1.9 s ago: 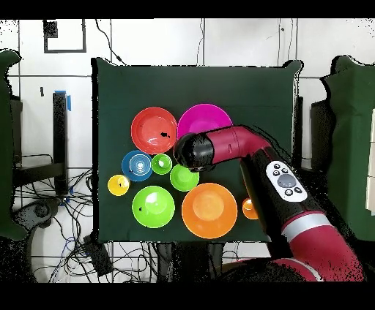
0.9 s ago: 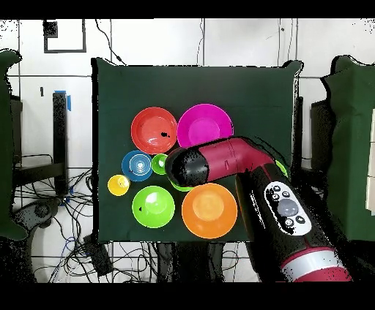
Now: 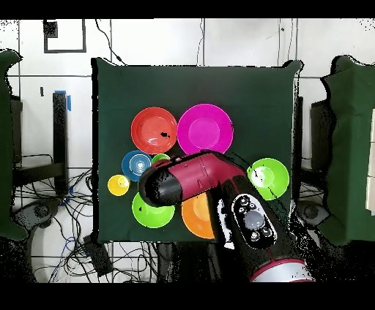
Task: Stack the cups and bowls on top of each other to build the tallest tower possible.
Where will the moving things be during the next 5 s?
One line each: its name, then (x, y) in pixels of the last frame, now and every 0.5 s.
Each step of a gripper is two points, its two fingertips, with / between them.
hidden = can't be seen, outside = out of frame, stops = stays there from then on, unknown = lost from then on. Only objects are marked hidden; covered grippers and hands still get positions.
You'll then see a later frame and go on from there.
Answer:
small green bowl: hidden hidden (185, 177) hidden hidden hidden hidden hidden hidden (185, 177) (199, 183)
large orange bowl: (209, 211) (209, 211) (209, 211) (209, 211) (209, 211) (209, 211) (209, 211) (209, 211) (209, 211) (209, 211) (216, 216)
gripper: (165, 168)/(175, 162) (167, 176)/(177, 170) (166, 183)/(176, 177) (156, 179)/(166, 173) (155, 179)/(165, 173) (156, 177)/(165, 171) (156, 176)/(165, 170) (156, 175)/(165, 169) (156, 175)/(165, 169) (156, 178)/(165, 172) (161, 177)/(165, 174)

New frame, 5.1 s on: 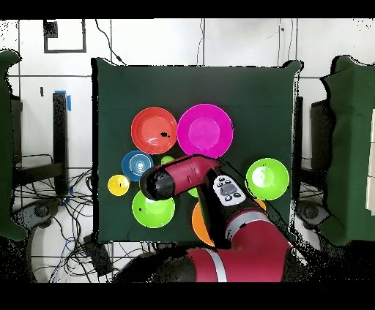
small green cup: (169, 166) (169, 166) (169, 166) (163, 164) hidden hidden hidden hidden hidden hidden (200, 163)
gripper: (163, 175)/(163, 174) (164, 174)/(164, 174) (164, 174)/(164, 174) (160, 171)/(160, 171) (157, 170)/(157, 170) (162, 168)/(162, 168) (174, 167)/(174, 167) (182, 170)/(182, 170) (186, 170)/(186, 170) (189, 171)/(189, 171) (193, 171)/(193, 171)

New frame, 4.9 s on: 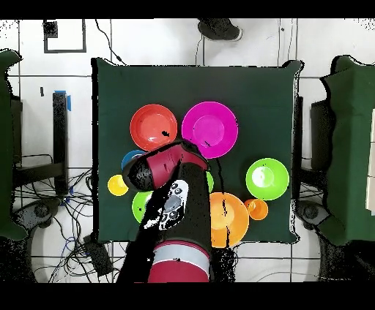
small green cup: (200, 165) (200, 157) (198, 149) (197, 140) (198, 134) (200, 130) (200, 127) (202, 127) (204, 130) (203, 126) (203, 123)
gripper: (192, 171)/(192, 171) (194, 168)/(194, 168) (192, 161)/(192, 161) (192, 149)/(192, 149) (193, 142)/(193, 142) (195, 136)/(195, 136) (196, 133)/(196, 133) (198, 133)/(198, 133) (200, 136)/(200, 136) (199, 132)/(199, 132) (198, 128)/(198, 128)

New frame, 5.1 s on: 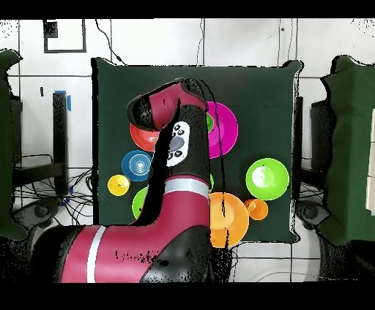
gripper: (199, 129)/(199, 129) (200, 133)/(200, 133) (200, 131)/(200, 131) (200, 131)/(200, 131) (200, 132)/(200, 132) (200, 133)/(200, 133) (201, 135)/(201, 135) (201, 135)/(201, 135) (201, 135)/(201, 135) (199, 136)/(202, 133) (196, 138)/(205, 131)

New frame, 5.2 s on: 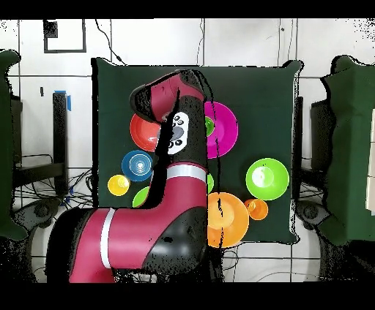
gripper: (196, 138)/(205, 131) (197, 137)/(205, 131) (198, 136)/(207, 129) (197, 135)/(207, 129) (182, 128)/(193, 122) (170, 133)/(181, 127) (163, 142)/(174, 136) (162, 161)/(172, 155) (157, 168)/(167, 161) (154, 175)/(164, 168) (152, 179)/(162, 173)

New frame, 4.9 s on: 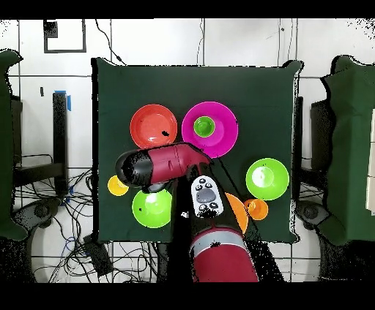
gripper: (152, 179)/(162, 172) (151, 187)/(161, 181) (152, 195)/(162, 189) (153, 194)/(162, 187) (153, 189)/(162, 182) (151, 176)/(161, 170) (152, 176)/(162, 169) (168, 175)/(178, 169) (193, 172)/(203, 168) (202, 167)/(213, 164) (202, 166)/(214, 163)

